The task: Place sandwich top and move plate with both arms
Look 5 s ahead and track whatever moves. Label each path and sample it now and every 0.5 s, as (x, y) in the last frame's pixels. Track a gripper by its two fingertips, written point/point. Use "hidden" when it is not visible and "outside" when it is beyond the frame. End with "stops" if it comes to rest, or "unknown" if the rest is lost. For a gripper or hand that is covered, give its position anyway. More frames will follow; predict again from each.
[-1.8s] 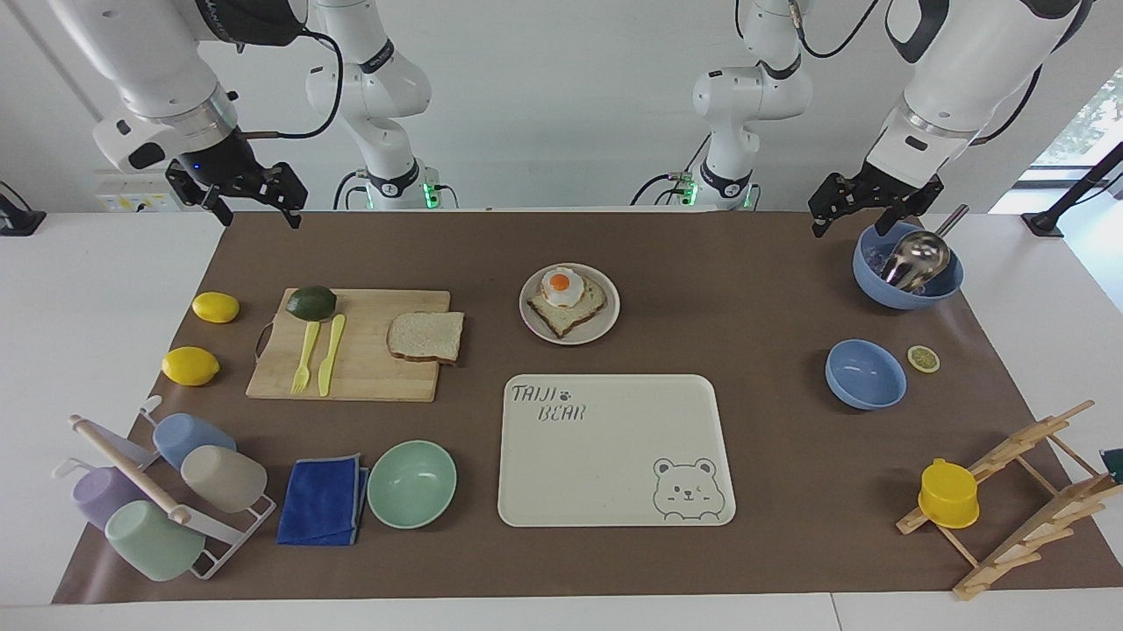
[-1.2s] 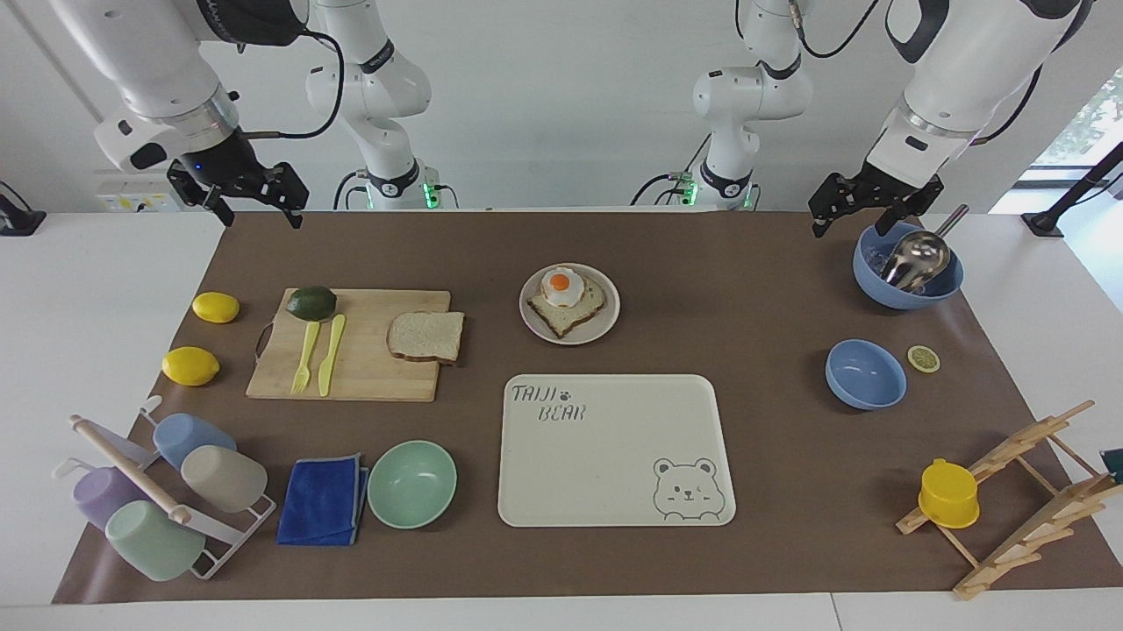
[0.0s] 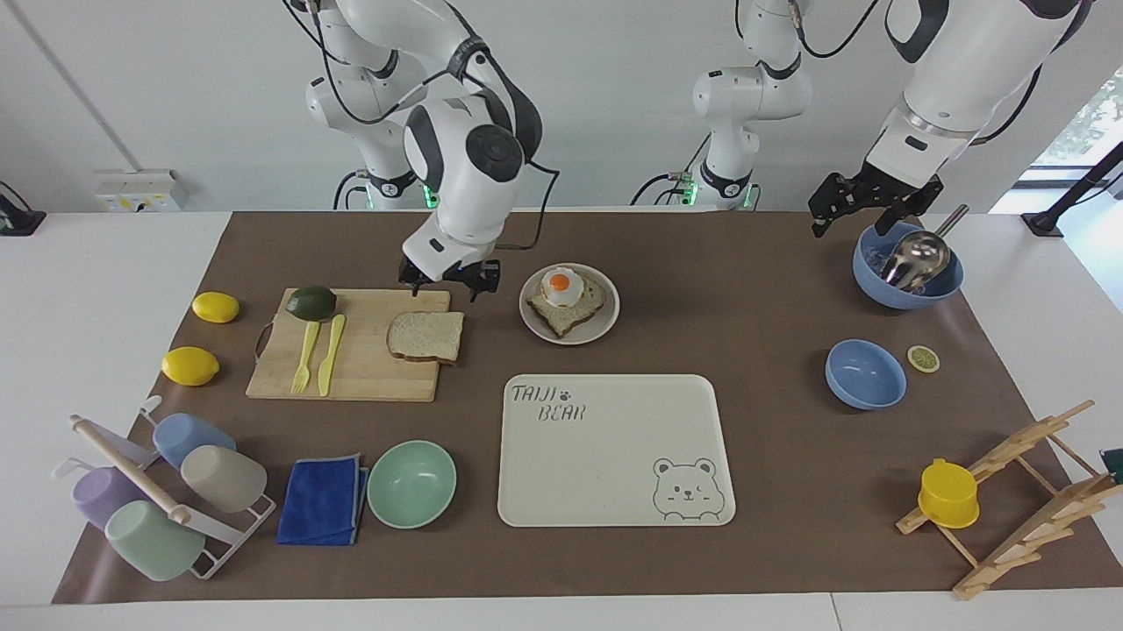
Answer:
plain bread slice: (425, 337) (423, 337) (422, 337) (419, 337) (418, 337) (461, 317) (532, 287) (554, 289) (561, 296) stops
robot's left gripper: (821, 232)/(879, 229) (821, 232)/(879, 229) (821, 232)/(879, 229) (821, 232)/(879, 229) (821, 232)/(879, 229) (821, 232)/(880, 229) (821, 232)/(880, 229) (821, 232)/(880, 229) (821, 232)/(880, 229) (825, 233)/(883, 230) (765, 243)/(818, 242)
robot's right gripper: (416, 293)/(468, 299) (438, 337)/(484, 343) (432, 330)/(473, 335) (427, 329)/(464, 333) (442, 330)/(450, 330) (480, 298)/(485, 298) (552, 268)/(555, 268) (575, 277)/(578, 277) (579, 281)/(596, 279) (522, 271)/(571, 272) (366, 221)/(427, 223)

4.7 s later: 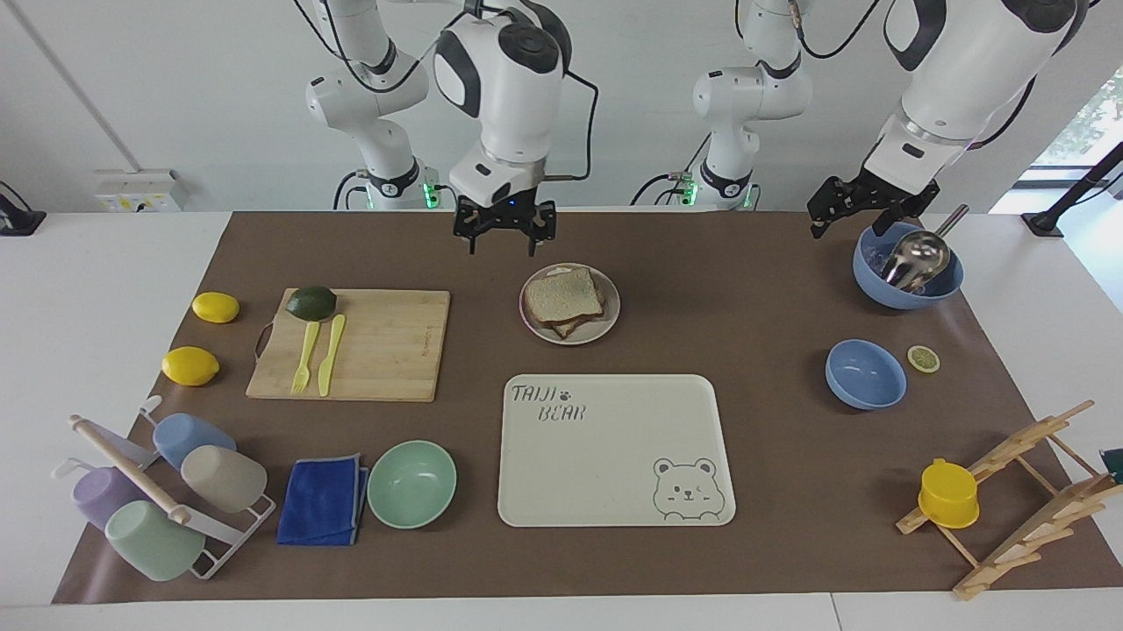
plain bread slice: (563, 296) (563, 296) (563, 296) (563, 296) (563, 296) (563, 296) (566, 296) (573, 301) (593, 324) (622, 378) (612, 434)
round beige plate: (568, 303) (568, 303) (568, 303) (568, 303) (568, 303) (568, 303) (570, 303) (578, 307) (602, 327) (630, 378) (620, 434)
bread slice with fried egg: (567, 301) (567, 301) (567, 301) (567, 301) (567, 301) (567, 301) (568, 301) (576, 305) (600, 325) (627, 375) (618, 431)
robot's left gripper: (819, 233)/(876, 230) (727, 250)/(779, 252) (648, 287)/(694, 288) (612, 305)/(653, 305) (610, 303)/(643, 303) (607, 300)/(631, 300) (613, 303)/(616, 303) (618, 305)/(621, 305) (655, 307)/(657, 307) (690, 364)/(693, 364) (678, 425)/(680, 425)
robot's right gripper: (472, 250)/(526, 253) (323, 223)/(385, 225) (276, 227)/(337, 232) (247, 227)/(310, 227) (243, 232)/(306, 233) (231, 231)/(293, 233) stops

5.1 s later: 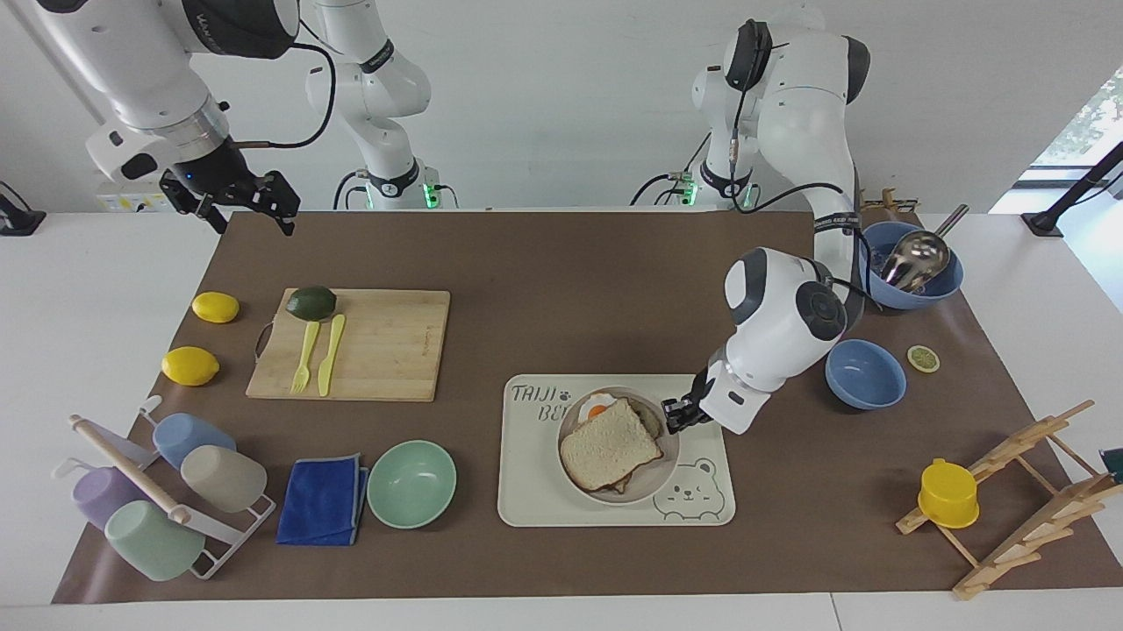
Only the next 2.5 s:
robot's left gripper: (672, 429)/(674, 428) (667, 429)/(668, 428) (677, 420)/(712, 417) (778, 355)/(828, 348) (812, 248)/(866, 239) (793, 232)/(847, 226)

